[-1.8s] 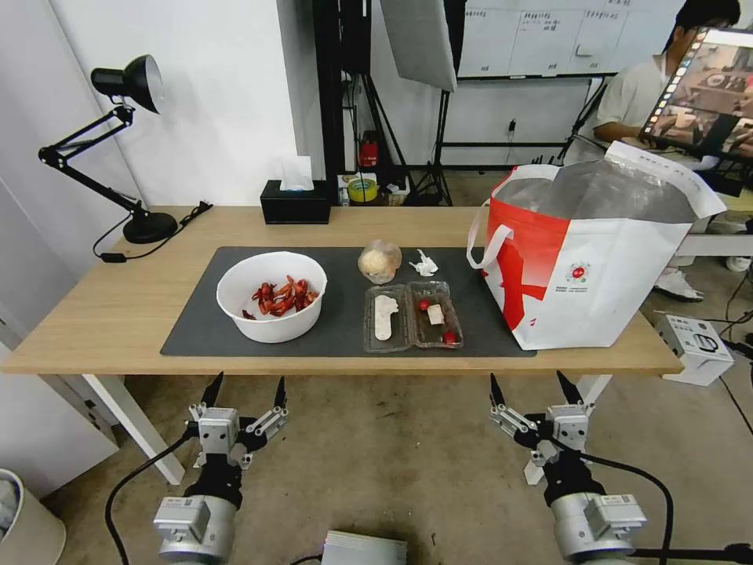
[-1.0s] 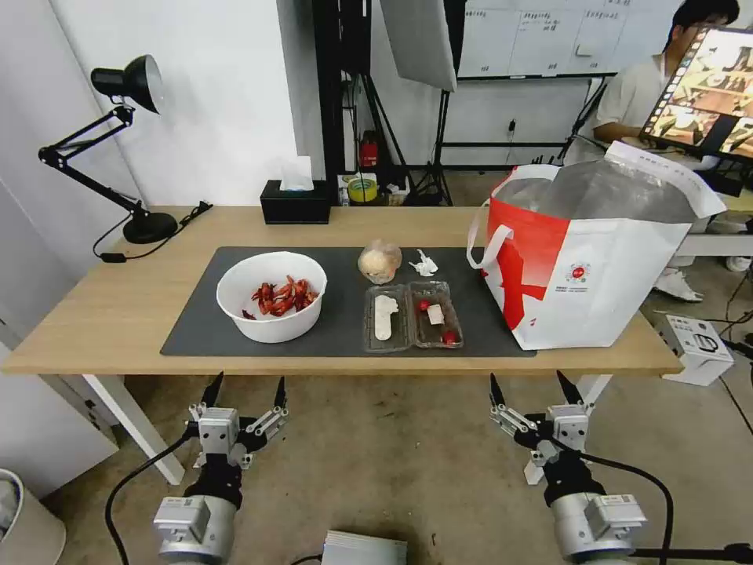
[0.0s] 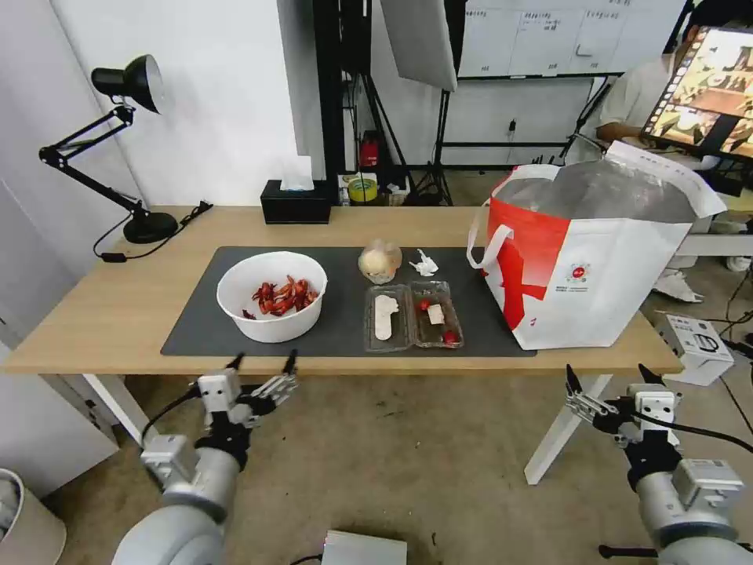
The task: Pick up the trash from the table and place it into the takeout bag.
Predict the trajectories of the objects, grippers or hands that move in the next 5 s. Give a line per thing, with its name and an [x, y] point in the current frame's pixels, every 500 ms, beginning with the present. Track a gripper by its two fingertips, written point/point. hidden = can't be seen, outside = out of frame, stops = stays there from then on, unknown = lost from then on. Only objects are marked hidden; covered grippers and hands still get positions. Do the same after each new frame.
clear plastic clamshell box: [413, 317] [413, 317] [413, 317] [413, 317] [413, 317] [413, 315] [412, 314] [414, 312] [425, 309] [433, 307] [434, 309]
robot's left gripper: [243, 356]/[297, 350] [320, 351]/[359, 336] [376, 367]/[408, 337] [389, 358]/[413, 322] [399, 352]/[423, 316] [404, 357]/[430, 322] [396, 354]/[420, 320] [381, 341]/[404, 308] [385, 315]/[409, 282] [424, 318]/[457, 292] [401, 318]/[425, 318]
robot's right gripper: [641, 368]/[569, 367] [641, 367]/[571, 368] [658, 373]/[585, 371] [660, 380]/[587, 377] [661, 381]/[588, 378] [664, 387]/[591, 382] [659, 388]/[587, 384] [653, 391]/[583, 386] [652, 393]/[582, 388] [649, 392]/[579, 386] [582, 372]/[530, 364]

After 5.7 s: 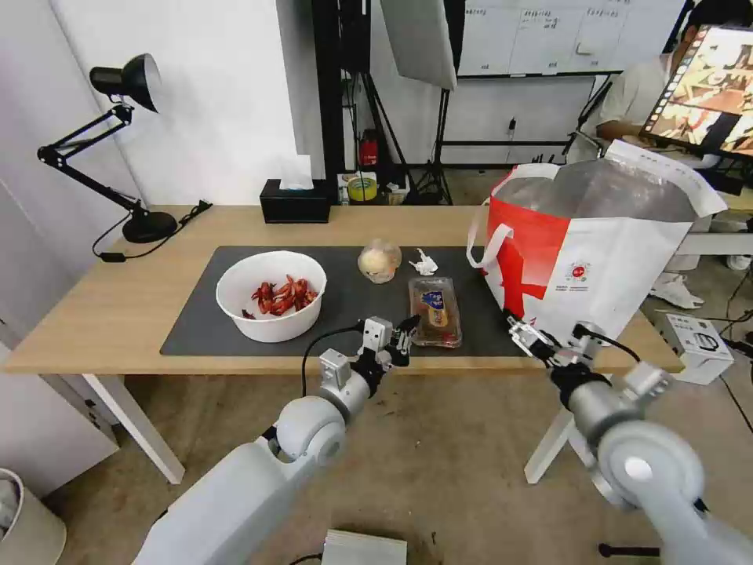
clear plastic clamshell box: [435, 312] [435, 312] [435, 312] [434, 311] [434, 312] [436, 312] [438, 313] [449, 316] [482, 309] [557, 221] [610, 145]
robot's left gripper: [418, 316]/[418, 316] [419, 320]/[419, 320] [426, 325]/[426, 325] [426, 330]/[426, 330] [427, 330]/[427, 330] [420, 324]/[421, 324] [351, 299]/[376, 302] [287, 325]/[336, 327] [257, 332]/[310, 331] [234, 346]/[290, 343] [229, 346]/[288, 342]
robot's right gripper: [538, 332]/[504, 310] [487, 326]/[458, 302] [469, 311]/[442, 285] [464, 313]/[439, 292] [452, 310]/[442, 303] [448, 308]/[448, 308] [451, 300]/[451, 300] [458, 304]/[458, 304] [497, 298]/[496, 298] [568, 217]/[567, 217] [675, 101]/[675, 101]

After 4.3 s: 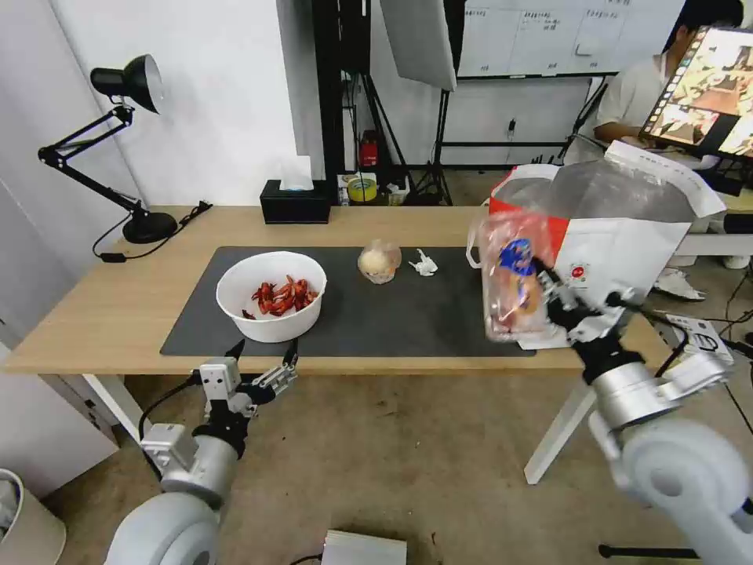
clear plastic clamshell box: [518, 277] [616, 137] [601, 157] [581, 181] hidden hidden hidden hidden hidden hidden hidden
robot's left gripper: [240, 343]/[295, 341] [232, 344]/[289, 341] [226, 350]/[285, 344] [214, 350]/[274, 343] [217, 346]/[276, 339] [218, 345]/[276, 338] [212, 345]/[270, 336] [208, 352]/[267, 345] [217, 362]/[276, 361] stops
robot's right gripper: [538, 258]/[538, 257] [643, 122]/[643, 122] [646, 110]/[646, 109] [601, 174]/[600, 174] [605, 191]/[594, 177] [613, 144]/[580, 109] [580, 172]/[521, 179] [587, 287]/[526, 287] [578, 334]/[518, 333] [569, 342]/[509, 341] [504, 329]/[452, 335]

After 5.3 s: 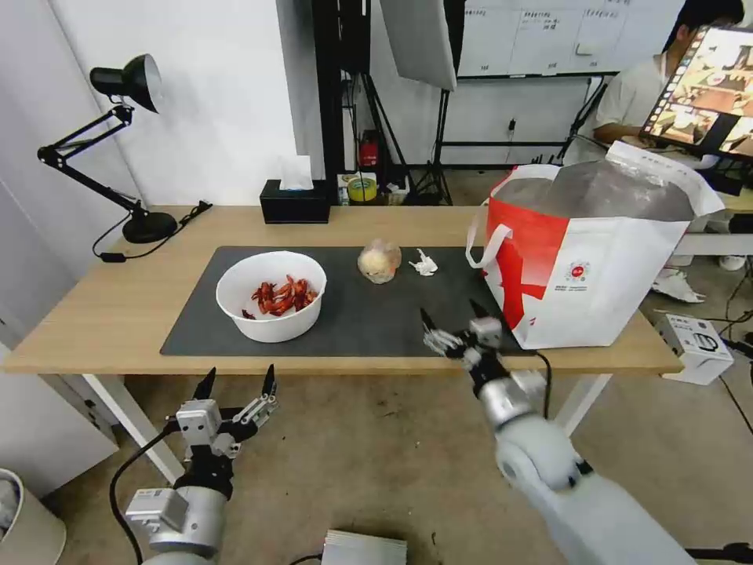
crumpled white tissue: [425, 265] [425, 265] [425, 265] [425, 265] [425, 265] hidden hidden [419, 253] [453, 277] [533, 257] [613, 181]
robot's left gripper: [212, 372]/[272, 367] [198, 368]/[260, 361] [189, 367]/[252, 359] [192, 369]/[255, 361] [194, 370]/[256, 362] [196, 369]/[257, 361] [198, 370]/[258, 362] [201, 371]/[262, 365] [205, 371]/[264, 366] [212, 366]/[270, 364] [218, 364]/[276, 363]
robot's right gripper: [470, 302]/[423, 311] [441, 247]/[398, 250] [452, 233]/[411, 233] [452, 247]/[412, 249] [445, 261]/[414, 263] [435, 264]/[425, 265] [429, 262]/[429, 262] [410, 250]/[410, 250] [435, 275]/[435, 275] [502, 274]/[502, 274] [642, 133]/[642, 133]

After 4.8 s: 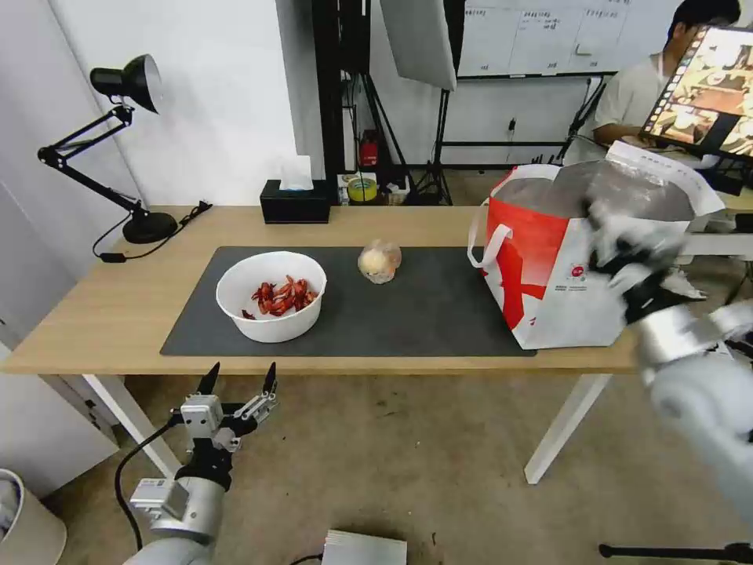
crumpled white tissue: [598, 211] [635, 137] [612, 166] hidden hidden hidden hidden hidden hidden hidden hidden
robot's left gripper: [216, 366]/[274, 365] [223, 357]/[282, 357] [225, 353]/[285, 353] [226, 355]/[285, 355] [225, 357]/[284, 356] [219, 358]/[277, 357] [215, 361]/[273, 361] [216, 354]/[274, 355] [221, 353]/[277, 355] [222, 359]/[278, 362] [212, 369]/[269, 369]
robot's right gripper: [586, 199]/[586, 199] [623, 131]/[623, 131] [602, 169]/[599, 169] [617, 178]/[581, 178] [619, 146]/[559, 149] [584, 165]/[520, 180] [581, 255]/[519, 266] [558, 349]/[497, 353] [529, 373]/[469, 380] [514, 362]/[458, 370] [474, 281]/[426, 288]

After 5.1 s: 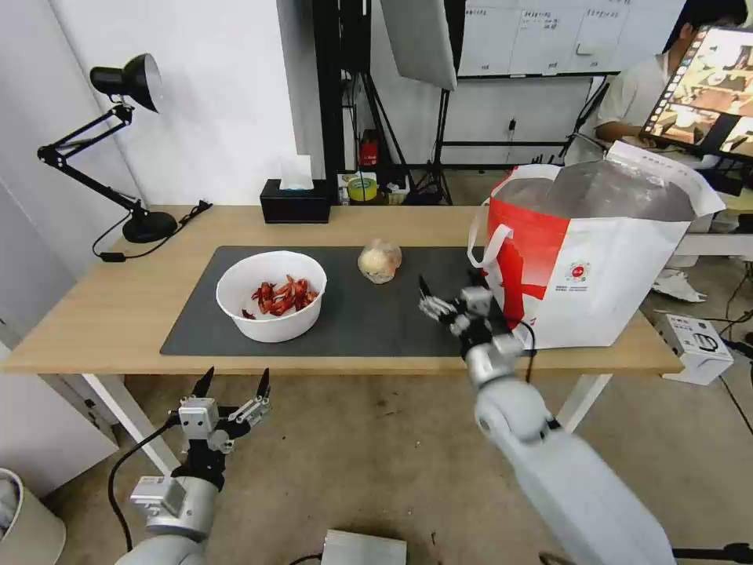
plastic-wrapped round bun: [379, 261] [379, 261] [379, 261] [384, 259] [396, 252] [408, 246] [461, 255] [513, 263] [622, 156] [661, 110] [651, 132]
robot's left gripper: [208, 371]/[266, 371] [199, 376]/[257, 374] [203, 381]/[261, 381] [202, 381]/[259, 380] [202, 381]/[259, 380] [203, 383]/[260, 381] [210, 383]/[268, 383] [220, 377]/[277, 376] [245, 388]/[302, 391] [240, 372]/[300, 375] [232, 364]/[293, 368]
robot's right gripper: [461, 265]/[416, 270] [419, 227]/[378, 228] [396, 239]/[359, 241] [390, 260]/[360, 263] [381, 260]/[371, 260] [401, 248]/[399, 248] [455, 268]/[452, 269] [494, 279]/[491, 280] [623, 145]/[619, 145] [650, 109]/[646, 109] [631, 161]/[620, 160]

